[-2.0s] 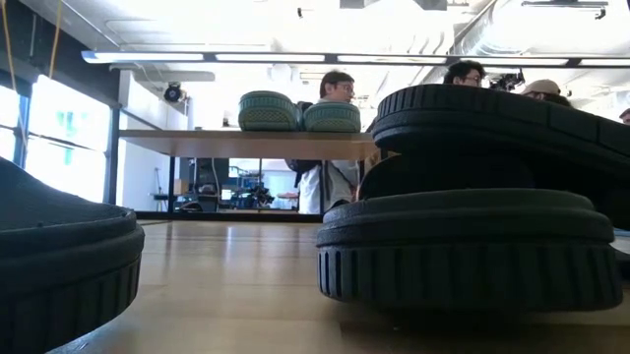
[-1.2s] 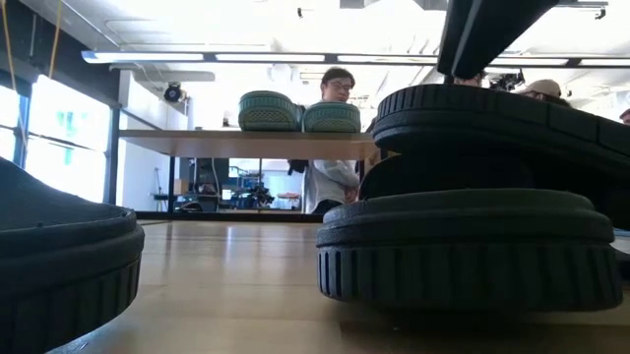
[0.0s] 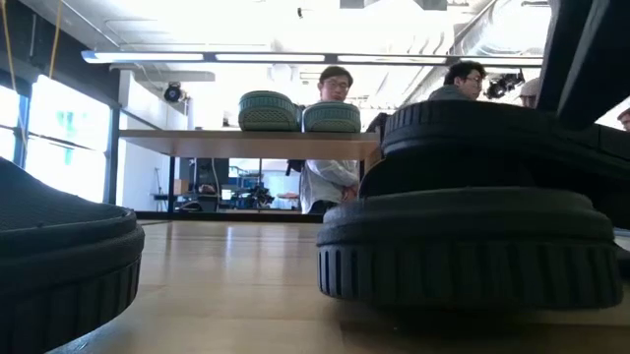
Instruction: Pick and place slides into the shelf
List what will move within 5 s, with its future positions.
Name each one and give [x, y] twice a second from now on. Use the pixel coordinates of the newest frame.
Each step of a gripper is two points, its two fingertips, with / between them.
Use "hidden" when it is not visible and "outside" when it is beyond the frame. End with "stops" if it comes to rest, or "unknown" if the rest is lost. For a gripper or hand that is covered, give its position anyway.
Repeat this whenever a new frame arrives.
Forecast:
black slide sandal: [537, 169] [532, 172] [528, 177] [527, 182] stops
black slide sandal: [468, 236] [468, 236] [438, 231] [389, 224] [384, 226] [384, 226] [386, 224] stops
robot's left gripper: outside outside outside outside outside outside outside outside outside outside [238, 52]/[223, 68]
robot's right gripper: [562, 137]/[546, 127] [550, 135]/[542, 123] [513, 134]/[512, 131] [486, 132]/[486, 131] [480, 120]/[480, 119] [530, 39]/[517, 49] [535, 161]/[529, 147] [530, 170]/[530, 159] [518, 142]/[518, 142] [508, 70]/[508, 70] [519, 72]/[519, 72]

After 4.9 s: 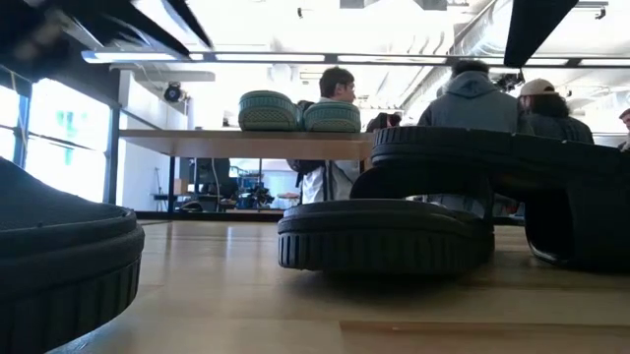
black slide sandal: [525, 186] [525, 186] [525, 186] [526, 184] [531, 175] [526, 139] [489, 78] [387, 38] [367, 12] [371, 0] [358, 0]
robot's left gripper: [209, 33]/[197, 44] [333, 73]/[306, 113] [385, 88]/[359, 129] [396, 115]/[370, 154] [404, 107]/[389, 133] [398, 108]/[394, 115] [366, 26]/[365, 30] outside outside outside outside
robot's right gripper: [517, 73]/[517, 73] [504, 69]/[504, 69] [501, 65]/[501, 65] [497, 62]/[498, 62] [491, 60]/[492, 60] [465, 35]/[468, 35] outside outside outside outside outside

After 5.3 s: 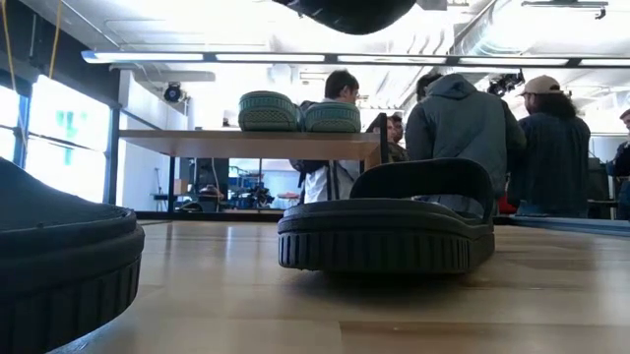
black slide sandal: [343, 0] [330, 0] [325, 0] [325, 0] [325, 0] [328, 0] [337, 0] [337, 0] [333, 0] stops

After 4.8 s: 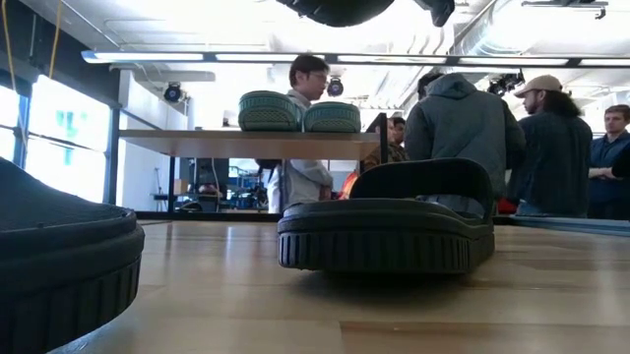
black slide sandal: [333, 0] [329, 0] [320, 3] [300, 14] [292, 11] [299, 2] [303, 4] [294, 2] [283, 0] [278, 6] [276, 2]
robot's left gripper: outside outside outside outside outside outside outside outside/[166, 5] outside/[165, 8] outside/[182, 18] outside/[180, 1]

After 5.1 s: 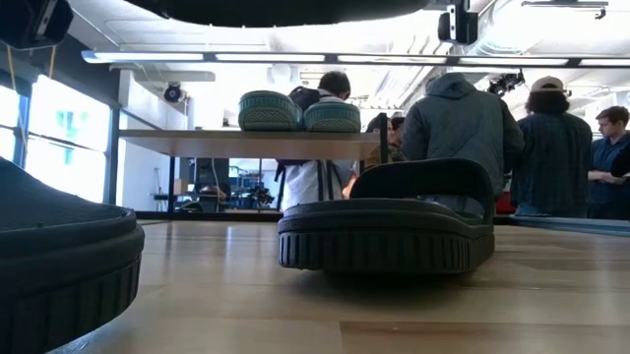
black slide sandal: [276, 0] hidden [222, 71] [252, 138] [277, 181] [294, 187] [310, 193] [324, 196] [333, 201] [338, 205] [341, 209]
robot's left gripper: outside outside [110, 7]/[99, 13] [196, 117]/[190, 121] [261, 162]/[259, 168] [305, 158]/[305, 163] [312, 171]/[312, 176] [330, 172]/[331, 176] [330, 182]/[331, 186] [330, 188]/[332, 192] [338, 194]/[341, 204]
robot's right gripper: outside outside/[407, 16] outside/[427, 18] outside/[425, 20] [416, 9]/[421, 28] [416, 13]/[420, 31] [416, 12]/[420, 30] [417, 12]/[420, 31] [418, 9]/[422, 27] [419, 6]/[423, 25] [420, 4]/[423, 24]

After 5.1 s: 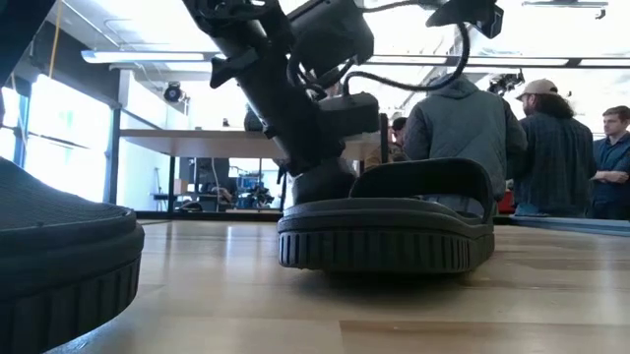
black slide sandal: [390, 221] [390, 221] [390, 221] [390, 221] [390, 221] [390, 220] [387, 220] [375, 208] [302, 142] [238, 146] [173, 150]
robot's left gripper: [345, 193]/[349, 204] [353, 189]/[359, 207] [348, 157]/[349, 168] [310, 102]/[259, 117] [365, 115]/[344, 155] [392, 135]/[381, 172] [396, 161]/[390, 184] [396, 184]/[395, 186] [354, 84]/[354, 85] [267, 108]/[267, 108] [220, 110]/[220, 110]
robot's right gripper: [420, 4]/[423, 24] outside/[426, 20] outside/[429, 15] [441, 4]/[442, 27] [445, 1]/[446, 22] [444, 0]/[445, 21] outside/[444, 21] [442, 2]/[443, 22] outside outside [457, 8]/[457, 9]

